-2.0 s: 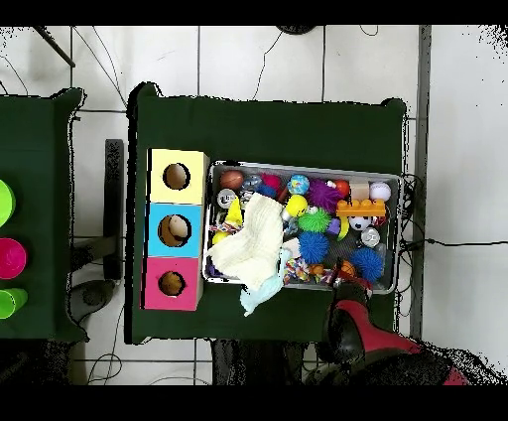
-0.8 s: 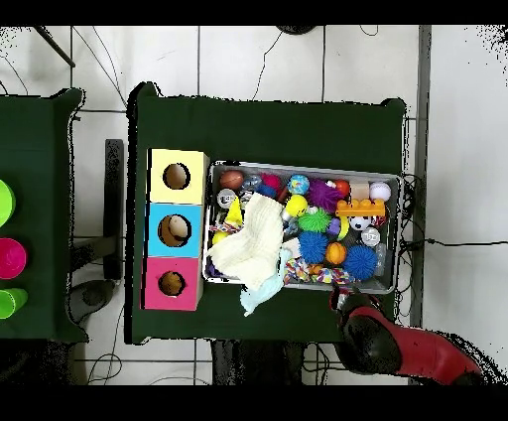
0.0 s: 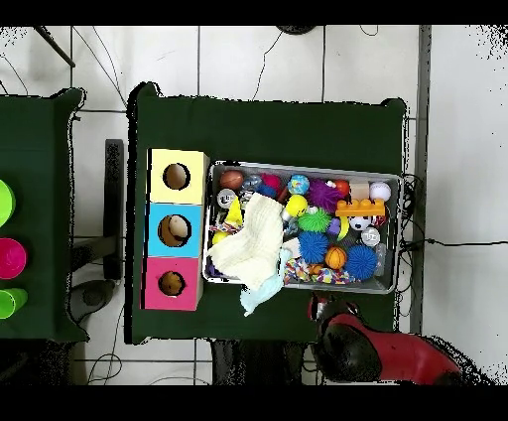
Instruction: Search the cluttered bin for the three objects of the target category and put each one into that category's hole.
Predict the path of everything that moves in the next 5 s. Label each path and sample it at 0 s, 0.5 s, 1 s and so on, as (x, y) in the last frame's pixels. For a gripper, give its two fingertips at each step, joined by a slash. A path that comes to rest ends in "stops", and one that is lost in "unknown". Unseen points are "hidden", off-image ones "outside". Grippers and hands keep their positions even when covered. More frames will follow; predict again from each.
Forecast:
gripper: (320, 293)/(335, 295) (301, 290)/(316, 290) (303, 282)/(319, 284) (309, 283)/(325, 286) (299, 280)/(314, 283) (278, 273)/(294, 275) (266, 255)/(282, 257) (258, 244)/(274, 248) (255, 249)/(271, 252) (274, 258)/(289, 262) (292, 271)/(306, 276)

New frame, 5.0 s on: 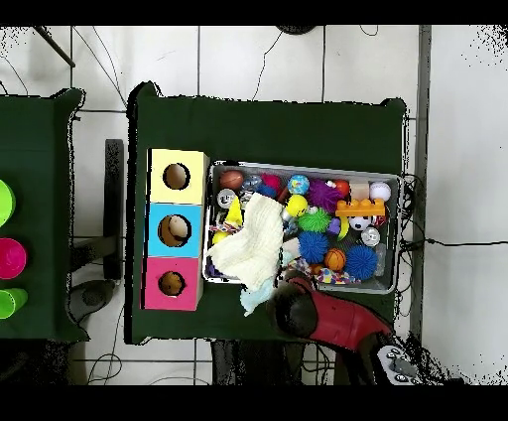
light blue cloth: (265, 284) (268, 285) (269, 285) (271, 285) (285, 284) (291, 284) stops
small orange basketball: (335, 260) (337, 258) (337, 257) (337, 255) (339, 253) (347, 245) (347, 242) (347, 240) (347, 239) (346, 237) (347, 234)
blue spiky ball: (361, 261) (363, 261) (363, 261) (363, 261) (370, 261) (371, 261) stops
multicoloured rope toy: (310, 272) (314, 272) (315, 272) (317, 271) (331, 270) (342, 265) (344, 262) (344, 260) (344, 258) (343, 256) (344, 251)
gripper: (291, 271)/(305, 275) (297, 275)/(311, 279) (298, 273)/(312, 277) (299, 273)/(313, 276) (316, 274)/(331, 277) (329, 269)/(343, 272) (332, 264)/(345, 267) (329, 263)/(343, 264) (331, 260)/(345, 261) stops

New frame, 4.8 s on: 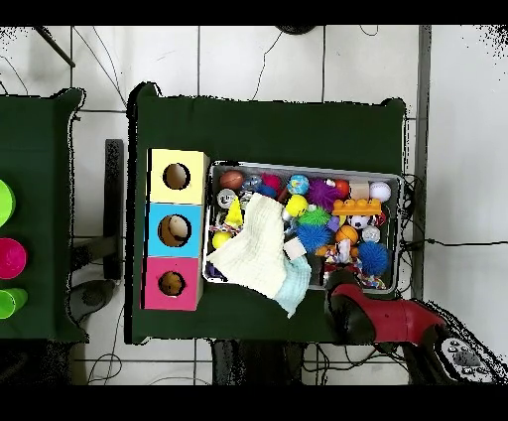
light blue cloth: (291, 284) (291, 284) (291, 284) (291, 284) (291, 284) (291, 283) (290, 281) (289, 277) stops
multicoloured rope toy: (342, 255) (347, 247) (349, 238) (349, 231) stops
gripper: (329, 259)/(343, 259) (332, 255)/(347, 255) (348, 249)/(364, 250) (352, 249)/(368, 250) (346, 253)/(362, 254) (327, 258)/(342, 259) (293, 263)/(308, 263) (279, 266)/(293, 267) (280, 263)/(294, 265) (282, 261)/(296, 263) (289, 262)/(291, 263)

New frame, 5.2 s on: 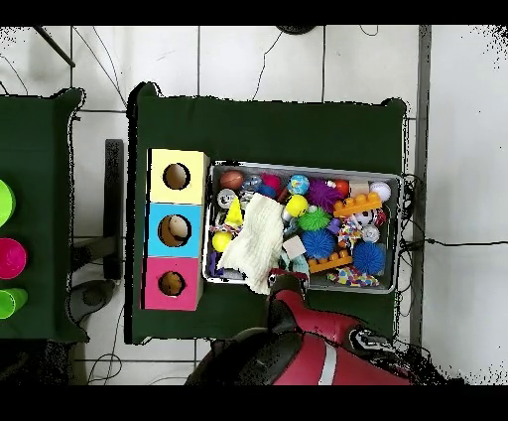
light blue cloth: (289, 273) (296, 277) (310, 283) (319, 281) (324, 276) (330, 267) (335, 253) (337, 251) stops
gripper: (290, 263)/(290, 263) (295, 266)/(295, 266) (325, 276)/(325, 276) (338, 266)/(338, 266) (339, 251)/(339, 251) (343, 242)/(343, 242) (352, 223)/(352, 223) (355, 223)/(355, 223) (348, 222)/(350, 222) (340, 222)/(354, 220) (340, 216)/(354, 214)

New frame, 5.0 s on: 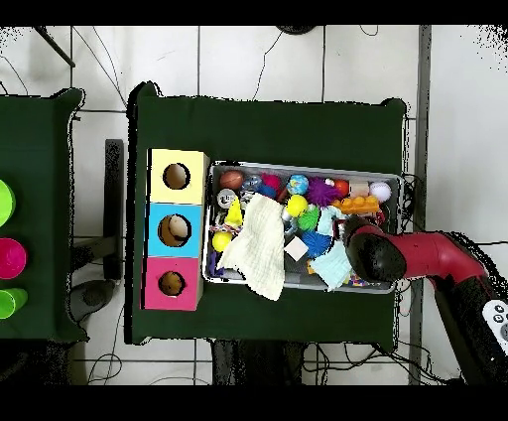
gripper: (338, 220)/(353, 218) (345, 209)/(360, 207) (343, 207)/(359, 204) (333, 228)/(348, 225) (317, 260)/(331, 257) (298, 274)/(313, 270) (287, 277)/(303, 274) (268, 277)/(283, 276) (247, 289)/(263, 288) (239, 286)/(255, 287) (243, 284)/(258, 284)

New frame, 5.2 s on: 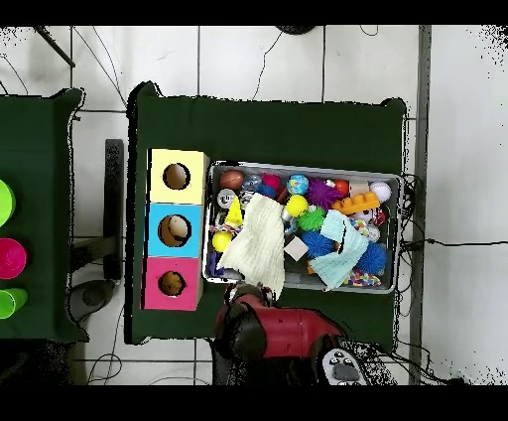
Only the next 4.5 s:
cream cloth: (258, 245) (257, 241) (257, 241) (258, 241) (262, 241) (275, 247) (286, 246) (296, 238) (313, 224) (322, 217)
gripper: (246, 283)/(261, 284) (253, 274)/(267, 276) (251, 271)/(265, 272) (261, 271)/(261, 271) (272, 273)/(272, 273) (309, 270)/(309, 270) (328, 253)/(328, 253) (338, 233)/(338, 233) (355, 213)/(355, 213) (366, 199)/(366, 199)

